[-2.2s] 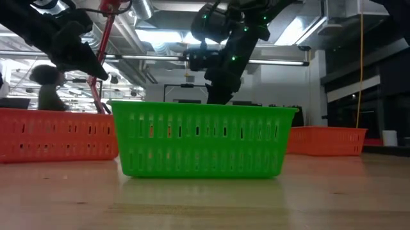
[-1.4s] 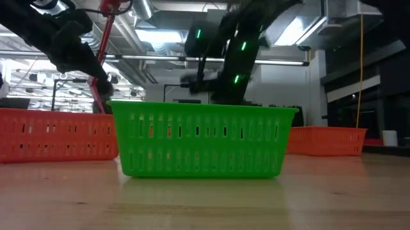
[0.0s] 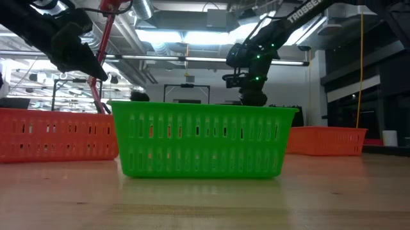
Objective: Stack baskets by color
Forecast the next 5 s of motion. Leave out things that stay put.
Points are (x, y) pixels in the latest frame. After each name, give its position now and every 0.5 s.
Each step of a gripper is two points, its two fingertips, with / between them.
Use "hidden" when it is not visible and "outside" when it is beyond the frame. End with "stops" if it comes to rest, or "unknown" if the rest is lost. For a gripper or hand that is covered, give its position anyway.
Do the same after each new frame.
robot's right gripper: (241, 118)/(241, 118) (241, 119)/(241, 119) (243, 120)/(242, 119) (242, 120)/(242, 118) (245, 120)/(243, 118) (264, 98)/(265, 100) (334, 102)/(333, 104) (282, 144)/(284, 145) (226, 80)/(226, 80) (214, 56)/(214, 57) (192, 41)/(188, 64)

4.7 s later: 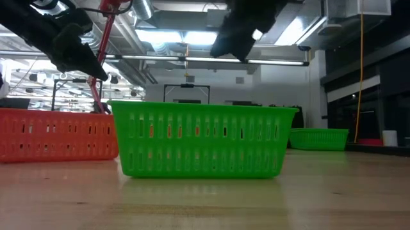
green plastic basket: (202, 139) (202, 139) (242, 140) (278, 128) (298, 75) (303, 69) (310, 85) (310, 94) (311, 102) (313, 116) (317, 125)
robot's right gripper: (214, 36)/(211, 46) (180, 65)/(180, 85) (215, 136)/(212, 137) (289, 130)/(289, 130) (305, 65)/(305, 65) (313, 66)/(313, 66) (320, 83)/(320, 83) (327, 96)/(327, 96) (312, 98)/(312, 98) (314, 100)/(314, 99) (312, 101)/(306, 98)

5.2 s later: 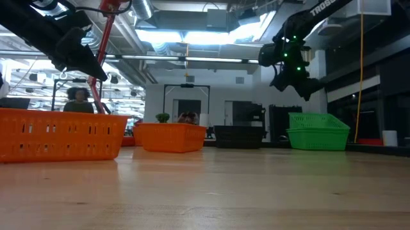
green plastic basket: (318, 125) (318, 126) (319, 136) (319, 136) (317, 136) stops
robot's left gripper: (109, 75)/(109, 75) (109, 75)/(109, 75) (109, 75)/(109, 75) (109, 75)/(109, 75) (109, 75)/(109, 75) (109, 75)/(109, 75) (109, 75)/(109, 75) (109, 75)/(109, 75) (110, 74)/(110, 74) (120, 64)/(120, 64) (133, 78)/(133, 78)
robot's right gripper: (307, 99)/(302, 95) (303, 112)/(301, 108) (309, 104)/(306, 99) (312, 96)/(317, 96) (335, 137)/(342, 134) (309, 141)/(318, 138) (312, 142)/(320, 140) (351, 159)/(353, 156) (346, 119)/(341, 127) (334, 66)/(320, 71) (329, 66)/(319, 69)

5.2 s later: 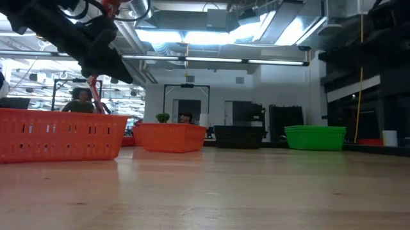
orange plastic basket: (172, 137) (172, 137) (172, 137) (172, 137) (172, 137) (172, 134) (172, 116) (172, 98) (165, 83) (156, 105) (157, 115)
robot's left gripper: (134, 78)/(134, 78) (137, 73)/(137, 73) (136, 93)/(136, 92) (127, 58)/(127, 56) (150, 91)/(154, 89) (168, 115)/(174, 114) (164, 126)/(169, 126) (172, 130)/(173, 130) (177, 76)/(177, 76) (165, 99)/(165, 99) (171, 118)/(171, 118)
robot's right gripper: (331, 49)/(321, 52) (355, 40)/(340, 44) (363, 38)/(345, 44) stops

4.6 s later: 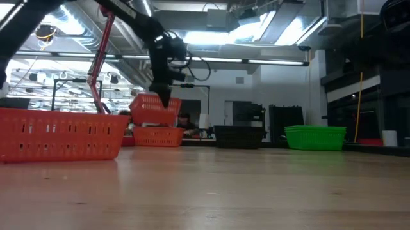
orange plastic basket: (155, 111) (158, 116) (161, 117) (161, 124) (161, 124) (160, 125) (157, 131) stops
robot's left gripper: (167, 106)/(167, 106) (172, 117)/(172, 117) (176, 117)/(176, 117) (178, 117)/(177, 118) (176, 99)/(175, 101) (172, 115)/(172, 115) (173, 110)/(173, 110) (158, 134)/(158, 134) (162, 133)/(162, 133) (161, 103)/(161, 103) (124, 56)/(124, 54)

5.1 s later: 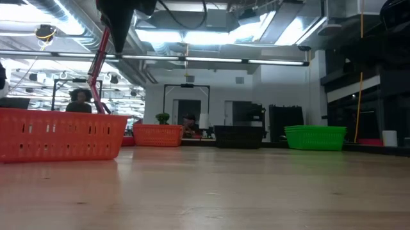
orange plastic basket: (59, 135) (59, 135) (59, 135) (59, 135) (59, 135) (59, 135) (68, 135) (140, 97) (151, 95) (156, 111) (156, 112)
robot's left gripper: (123, 53)/(123, 50) (115, 90)/(115, 89) (110, 92)/(110, 91) (107, 88)/(108, 87) (98, 115)/(99, 115) (90, 130)/(90, 131) (97, 135)/(97, 136) (166, 83)/(166, 83) (158, 87)/(158, 87) (170, 107)/(170, 107) (172, 105)/(172, 105)

